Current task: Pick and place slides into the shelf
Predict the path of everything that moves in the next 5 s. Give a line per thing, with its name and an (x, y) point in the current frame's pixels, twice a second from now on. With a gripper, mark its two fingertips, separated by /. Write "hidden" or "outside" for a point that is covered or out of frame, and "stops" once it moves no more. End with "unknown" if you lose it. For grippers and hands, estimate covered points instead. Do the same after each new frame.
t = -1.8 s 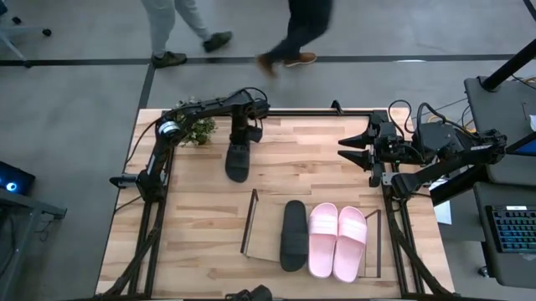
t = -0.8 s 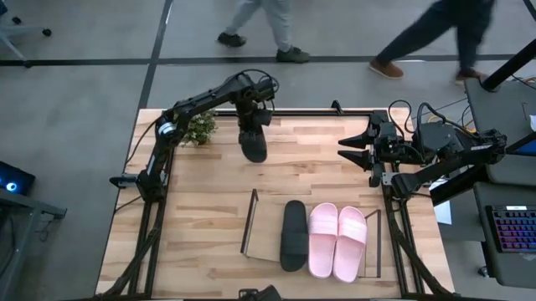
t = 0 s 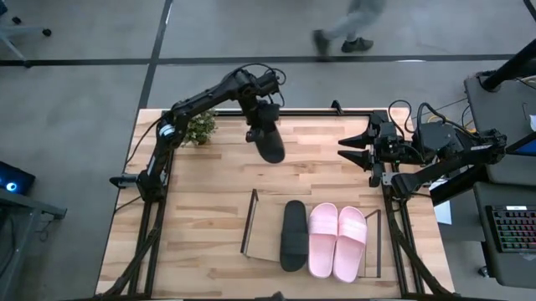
black slide sandal: (266, 139) (278, 143) (290, 149) (298, 156) (301, 175) (291, 198) (275, 211) (264, 220) (264, 225) (265, 227) (266, 232)
robot's left gripper: (266, 137)/(266, 137) (279, 141)/(279, 141) (287, 146)/(287, 146) (295, 156)/(295, 156) (298, 175)/(298, 175) (287, 198)/(287, 198) (271, 215)/(271, 215) (260, 222)/(260, 222) (262, 230)/(262, 230) (264, 232)/(264, 232) (269, 235)/(269, 235)

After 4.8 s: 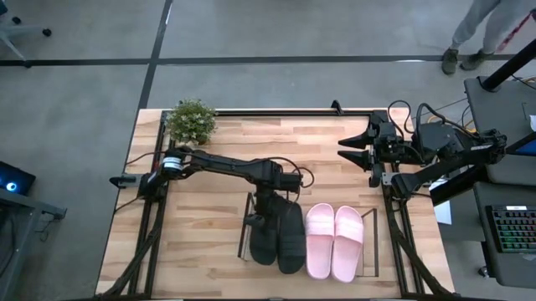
robot's left gripper: (267, 233)/(267, 234) (269, 237)/(269, 237) (273, 232)/(270, 236) (274, 227)/(271, 233) (274, 227)/(271, 233) (274, 224)/(270, 235) (274, 218)/(270, 231) (292, 190)/(287, 208) (303, 134)/(305, 155) (293, 125)/(295, 143) (280, 124)/(280, 125)

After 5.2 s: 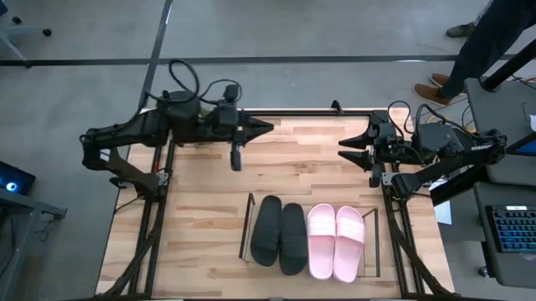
robot's left gripper: (271, 119)/(271, 119) (231, 119)/(231, 119) (207, 134)/(207, 134) (189, 143)/(189, 143) (192, 154)/(192, 154) (206, 166)/(206, 166) (207, 167)/(207, 167) stops
robot's right gripper: (338, 152)/(338, 144) (337, 152)/(337, 144) (333, 154)/(334, 146) (329, 155)/(330, 147) (324, 154)/(325, 145) (325, 152)/(326, 144) (315, 156)/(315, 151) (315, 134)/(315, 134) (328, 137)/(328, 137) (329, 145)/(329, 145) (332, 150)/(332, 150)

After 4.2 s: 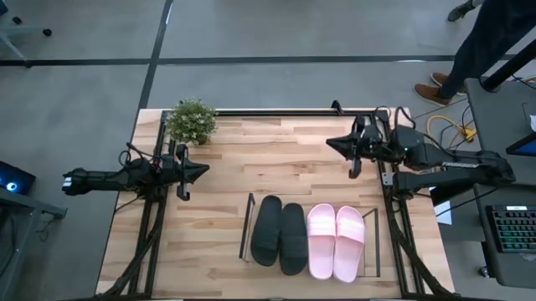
robot's right gripper: (326, 140)/(326, 140) (332, 150)/(332, 150) (331, 156)/(331, 156) (329, 158)/(329, 158) (337, 159)/(337, 159) (342, 167)/(342, 167) (343, 168)/(343, 168) (337, 173)/(337, 173) stops

